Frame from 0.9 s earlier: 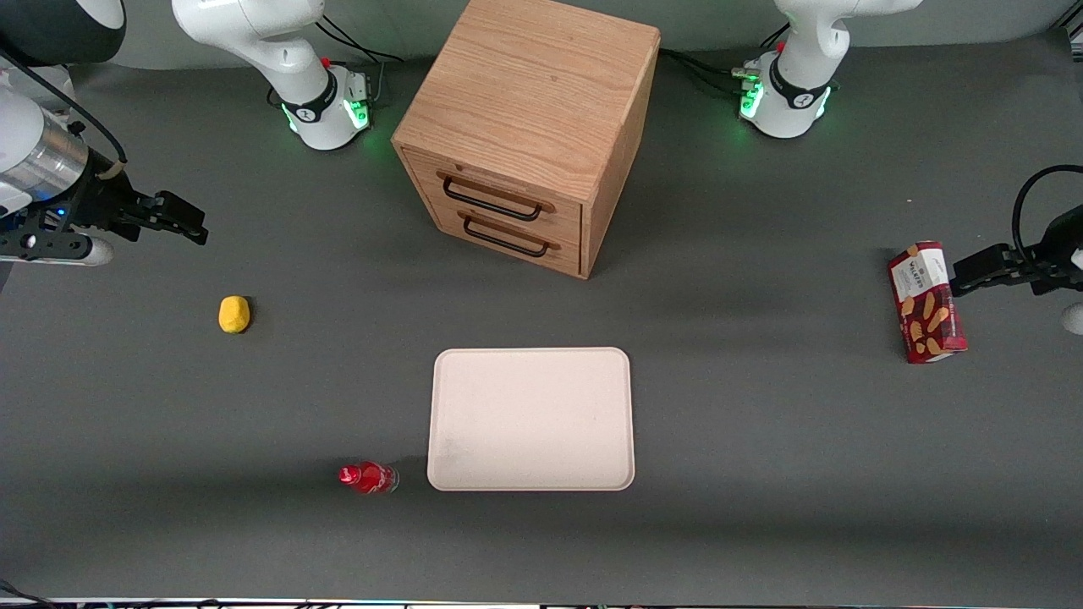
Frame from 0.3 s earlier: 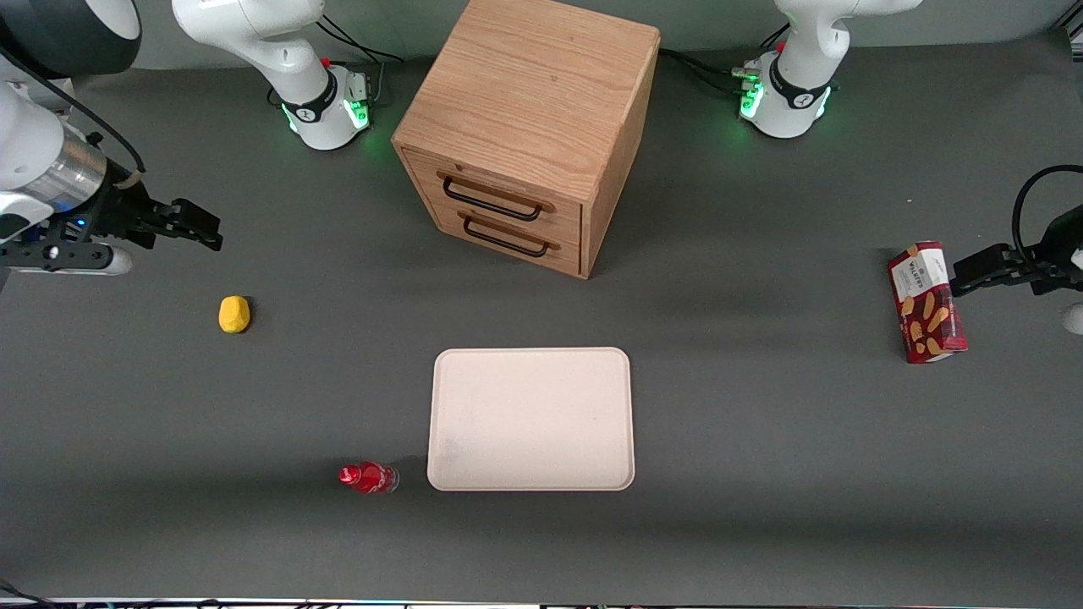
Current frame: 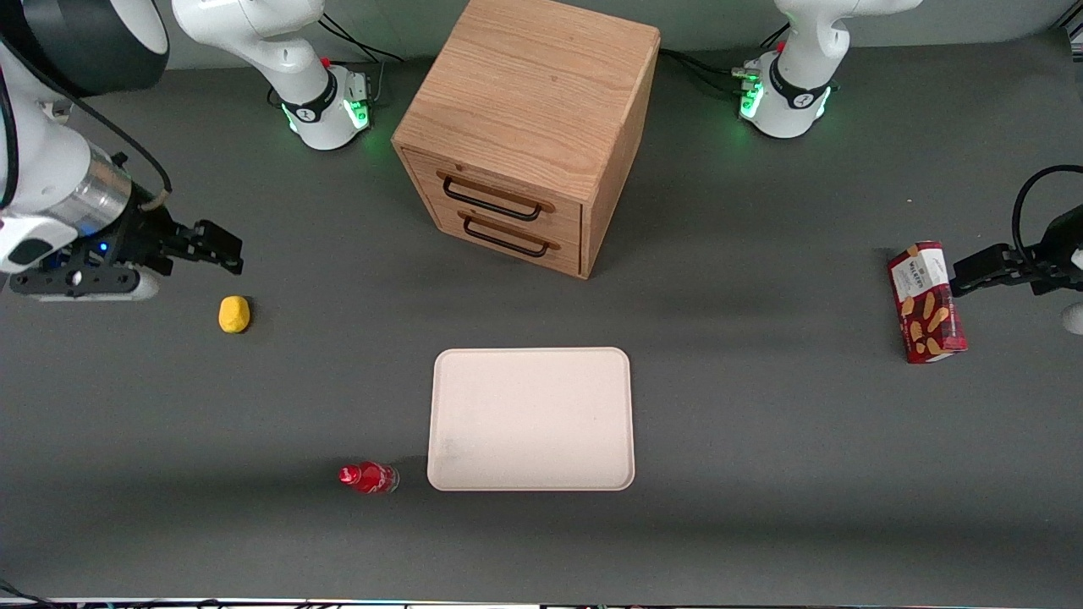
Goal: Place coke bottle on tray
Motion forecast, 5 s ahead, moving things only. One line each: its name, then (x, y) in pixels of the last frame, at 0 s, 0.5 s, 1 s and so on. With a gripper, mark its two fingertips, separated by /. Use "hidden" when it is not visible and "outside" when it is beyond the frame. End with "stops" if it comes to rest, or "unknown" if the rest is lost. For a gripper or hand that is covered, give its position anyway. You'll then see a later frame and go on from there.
red coke bottle: (369, 479) (369, 479) (369, 479) (369, 479) (369, 479) (369, 479) (369, 479) (369, 479) (370, 479) (371, 479) (348, 466)
gripper: (174, 269)/(239, 268) (222, 350)/(286, 346) (266, 427)/(326, 423) (291, 468)/(348, 462) (323, 480)/(376, 473) (330, 480)/(381, 472) (337, 480)/(378, 473) (344, 480)/(372, 474) (350, 479)/(368, 475) (349, 480)/(367, 476) (323, 468)/(342, 463)

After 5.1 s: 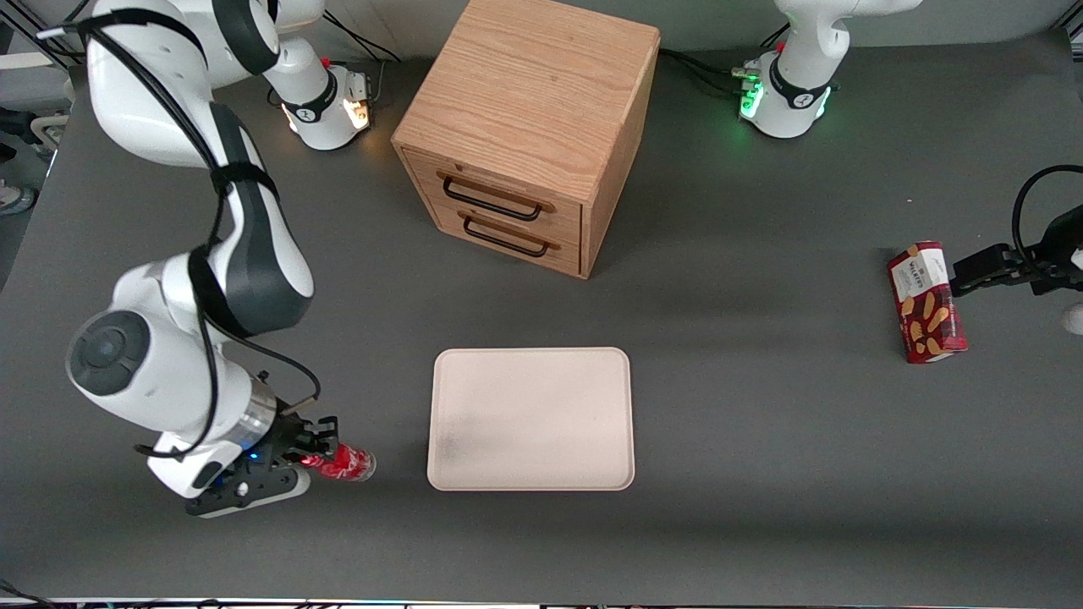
red coke bottle: (340, 462) (372, 460) (404, 458) (444, 462) (465, 465) (465, 465) (459, 460) stops
gripper: (311, 461)/(332, 456) (285, 438)/(308, 431) (349, 440)/(372, 431) (418, 457)/(438, 449) (442, 461)/(459, 454) (441, 462)/(459, 455) (438, 457)/(455, 450) (431, 453)/(454, 445) (412, 457)/(463, 437) (368, 442)/(423, 424) (259, 353)/(316, 347)

